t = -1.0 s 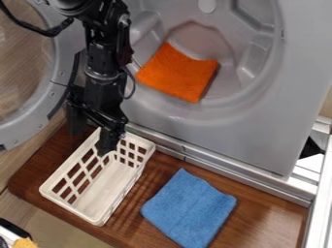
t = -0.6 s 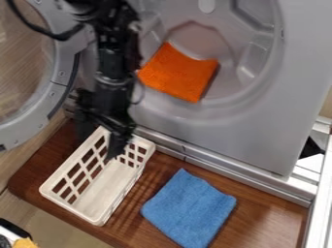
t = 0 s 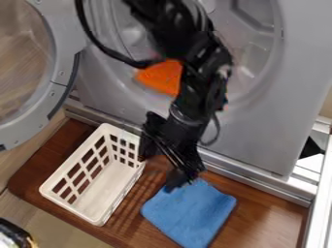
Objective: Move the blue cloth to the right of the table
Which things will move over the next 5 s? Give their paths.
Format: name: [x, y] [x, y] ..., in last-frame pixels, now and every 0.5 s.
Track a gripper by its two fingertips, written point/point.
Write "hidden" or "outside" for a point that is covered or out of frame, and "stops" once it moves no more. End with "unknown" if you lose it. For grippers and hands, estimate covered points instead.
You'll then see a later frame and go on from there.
blue cloth: [189, 208] [189, 208] [189, 208] [195, 210] [216, 214] [253, 228] [265, 234] [262, 234] [260, 234] stops
black robot gripper: [142, 158]/[169, 190] [164, 186]/[182, 221] [164, 189]/[181, 222] [170, 192]/[187, 223] [193, 195]/[210, 225] [231, 207]/[247, 241] [244, 208]/[259, 243] [238, 192]/[253, 230] [232, 176]/[246, 217] [227, 163]/[241, 207] [227, 163]/[241, 207]

